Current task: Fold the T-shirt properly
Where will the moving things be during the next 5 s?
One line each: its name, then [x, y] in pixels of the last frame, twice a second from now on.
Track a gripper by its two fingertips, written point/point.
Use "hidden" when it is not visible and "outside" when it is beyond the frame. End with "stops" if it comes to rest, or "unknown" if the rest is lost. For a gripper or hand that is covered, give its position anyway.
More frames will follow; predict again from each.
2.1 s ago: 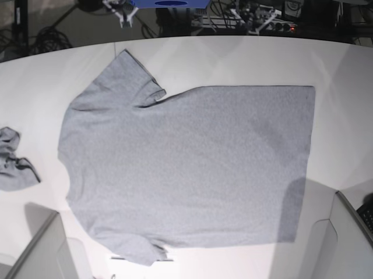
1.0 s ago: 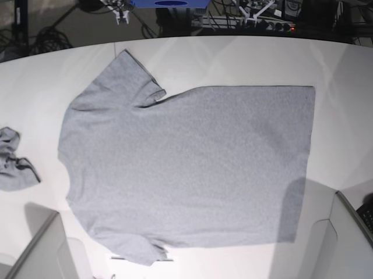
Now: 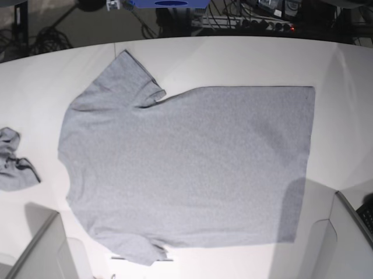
robot's left gripper: outside outside [294, 5]/[294, 5] [309, 32]/[309, 32] [329, 50]/[309, 52] [342, 50]/[326, 55] [344, 60]/[330, 67] [359, 64]/[346, 71] [353, 70]/[338, 76] [343, 79]/[329, 85] [333, 79]/[321, 87]
robot's right gripper: outside [85, 6]/[85, 6] [50, 30]/[50, 30] [69, 63]/[69, 63] [102, 80]/[86, 73] [90, 79]/[78, 70] [109, 82]/[96, 75] [112, 78]/[99, 70] [117, 85]/[106, 78] [119, 81]/[108, 75] [116, 73]/[115, 73]

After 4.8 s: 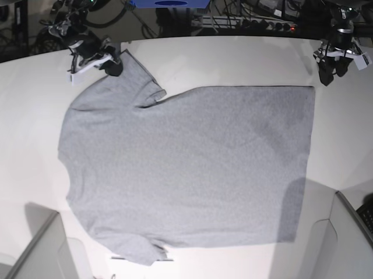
gray T-shirt: [181, 162] [181, 162] [181, 162] [181, 162] [181, 162] [185, 149] [187, 141] [187, 143] [188, 146] [188, 152] [188, 156]
robot's left gripper: [338, 76]/[325, 83] [329, 87]/[318, 95] [318, 97]/[306, 106] [305, 99]/[301, 101] [303, 94]/[303, 94] [308, 75]/[307, 76] [307, 67]/[307, 67] [311, 76]/[310, 76] [314, 86]/[313, 86] [316, 92]/[315, 92] [319, 103]/[318, 103]
robot's right gripper: [115, 73]/[115, 73] [118, 72]/[118, 72] [118, 72]/[118, 72] [117, 73]/[116, 73] [114, 71]/[114, 70] [109, 55]/[109, 55] [106, 51]/[106, 51] [102, 64]/[102, 64] [98, 85]/[98, 85] [97, 105]/[97, 105] [97, 115]/[96, 115]

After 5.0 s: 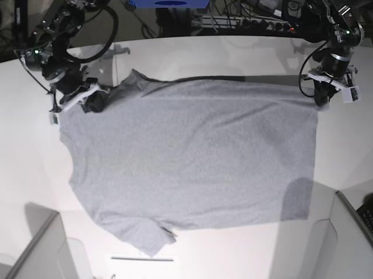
gray T-shirt: [188, 156] [189, 161] [189, 165] [189, 167] [189, 169] [190, 171] [190, 172] [190, 174] stops
robot's left gripper: [319, 103]/[318, 103] [312, 111]/[311, 111] [317, 121]/[316, 122] [313, 130]/[312, 130] [316, 139]/[315, 139] [317, 141]/[316, 141] [314, 151]/[313, 151] [315, 159]/[315, 159] [313, 157]/[312, 157] [316, 163]/[315, 163] [324, 168]/[307, 180]
robot's right gripper: [97, 115]/[96, 115] [95, 134]/[95, 134] [100, 141]/[100, 141] [104, 152]/[104, 152] [106, 160]/[106, 160] [108, 163]/[107, 163] [124, 174]/[123, 174] [119, 178]/[119, 178] [122, 176]/[121, 175] [117, 182]/[115, 181] [112, 191]/[100, 182]

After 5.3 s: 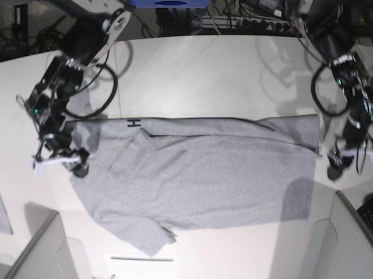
gray T-shirt: [190, 176] [190, 176] [190, 176] [190, 176] [190, 176] [190, 177] [190, 182] [190, 181] [190, 161] [190, 145] [191, 130]
robot's left gripper: [342, 161]/[330, 175] [330, 102]/[319, 116] [314, 122]/[308, 131] [314, 122]/[308, 131] [314, 125]/[308, 134] [314, 132]/[313, 132] [325, 151]/[324, 152] [329, 150]/[329, 151] [324, 111]/[323, 111] [320, 87]/[320, 88] [322, 76]/[322, 77]
robot's right gripper: [79, 176]/[69, 165] [58, 118]/[56, 104] [69, 123]/[66, 109] [74, 133]/[72, 119] [75, 139]/[74, 126] [70, 133]/[70, 132] [58, 155]/[58, 154] [54, 162]/[54, 162] [57, 132]/[56, 131] [56, 112]/[56, 111] [57, 93]/[57, 93]

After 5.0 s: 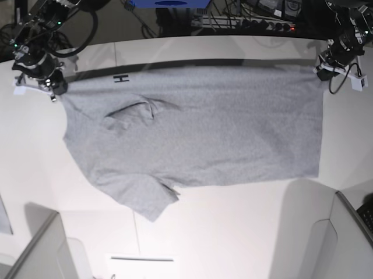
gray T-shirt: [191, 130] [191, 118] [191, 115] [191, 113] stops
robot's left gripper: [322, 76]/[322, 77] [321, 61]/[320, 61] [320, 59]/[320, 60] [320, 59]/[320, 59] [329, 50]/[313, 58] [370, 45]/[357, 59] outside [369, 116]/[369, 116] [365, 106]/[365, 106] stops
robot's right gripper: [57, 93]/[57, 93] [59, 80]/[59, 80] [60, 73]/[59, 72] [60, 71]/[60, 70] [58, 75]/[56, 66] [38, 79]/[36, 70] [58, 146]/[53, 138] [85, 191]/[77, 185] [124, 198]/[104, 195] [130, 188]/[110, 190] [125, 187]/[117, 187]

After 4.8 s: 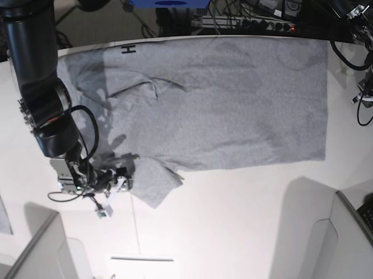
spare gray garment: [4, 220] [4, 216] [4, 213] [4, 210] stops
robot's left gripper: [365, 106]/[365, 106] [367, 107]/[363, 110] [370, 128]/[351, 144] [344, 144]/[324, 157] [333, 158]/[311, 169] [327, 160]/[308, 168] [317, 161]/[316, 161] [318, 163]/[317, 163] [318, 171]/[317, 172] [317, 168]/[316, 169] [317, 169]/[315, 169]
robot's right gripper: [128, 187]/[111, 189] [124, 187]/[123, 187] [124, 187]/[123, 187] [124, 187]/[124, 187] [124, 187]/[124, 187] [124, 187]/[124, 187] [124, 187]/[124, 187] [123, 188]/[122, 188] [125, 188]/[124, 188] [126, 192]/[126, 192] [113, 197]/[112, 197]

